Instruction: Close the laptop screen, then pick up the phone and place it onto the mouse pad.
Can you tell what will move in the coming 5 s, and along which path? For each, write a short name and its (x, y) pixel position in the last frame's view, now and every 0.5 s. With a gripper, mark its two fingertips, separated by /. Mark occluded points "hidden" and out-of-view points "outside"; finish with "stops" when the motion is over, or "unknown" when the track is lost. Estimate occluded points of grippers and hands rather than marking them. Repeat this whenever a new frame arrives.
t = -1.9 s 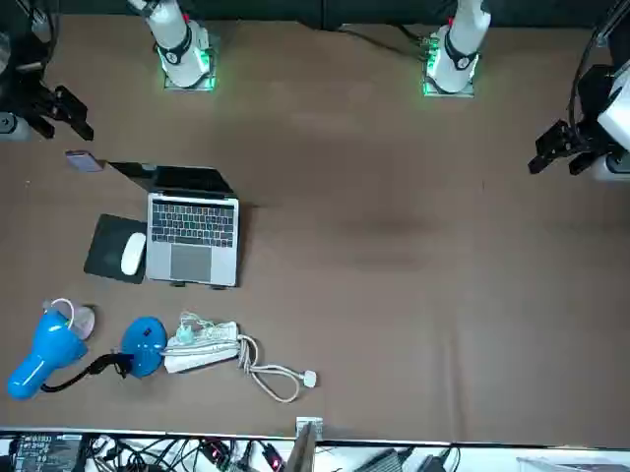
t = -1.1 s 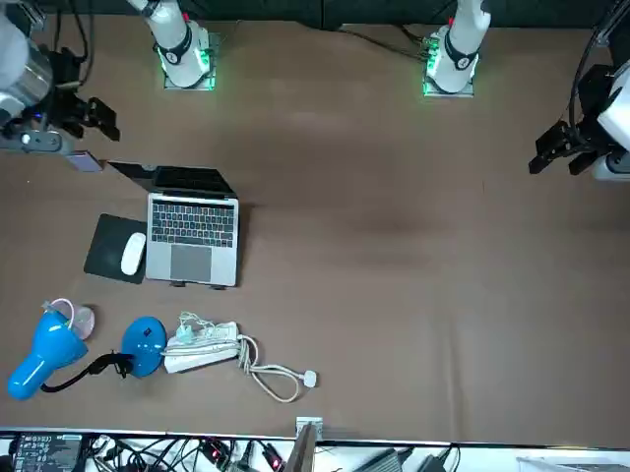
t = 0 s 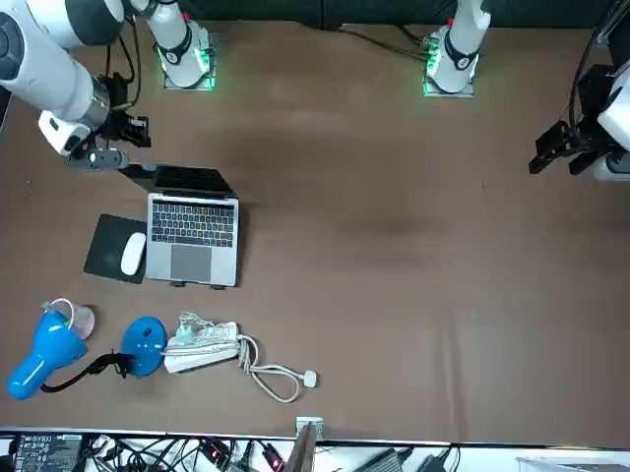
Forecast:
silver laptop: (189, 225) (189, 228) (191, 236) stops
left gripper: (149, 146)/(141, 145) (157, 177)/(151, 179) (163, 207)/(160, 212) (169, 230)/(167, 236) (155, 229)/(151, 235) (123, 204)/(113, 219) (88, 174)/(71, 200) (76, 158)/(61, 189) (76, 151)/(66, 182) (77, 143)/(72, 174) (77, 138)/(74, 169)

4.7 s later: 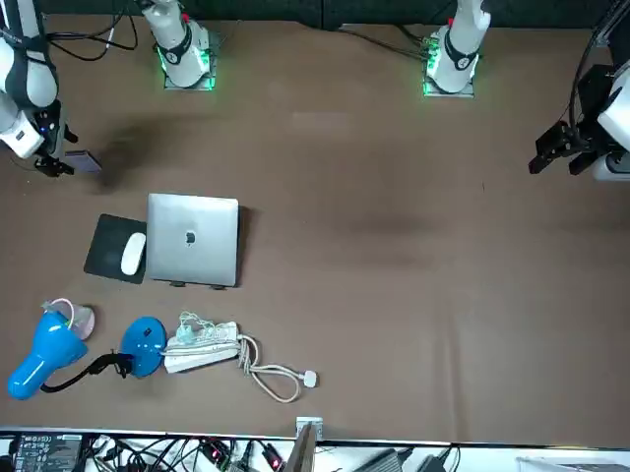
lavender phone: (85, 161) (85, 161) (85, 161) (85, 161) (86, 169) (90, 193) (92, 214) (94, 230) (96, 246) stops
left gripper: (77, 141)/(74, 172) (77, 136)/(74, 167) (78, 137)/(75, 164) (82, 147)/(78, 165) (86, 162)/(80, 173) (88, 184)/(83, 195) (91, 204)/(85, 215) (93, 221)/(87, 231) (96, 237)/(89, 247) (99, 242)/(91, 251) (99, 236)/(90, 257)

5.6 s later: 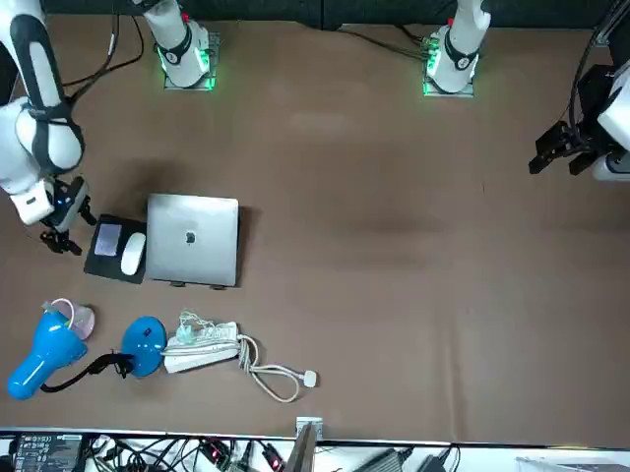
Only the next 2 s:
left gripper: (96, 223)/(81, 253) (78, 211)/(58, 243) (64, 204)/(37, 233) (68, 195)/(36, 216) (81, 185)/(43, 195)

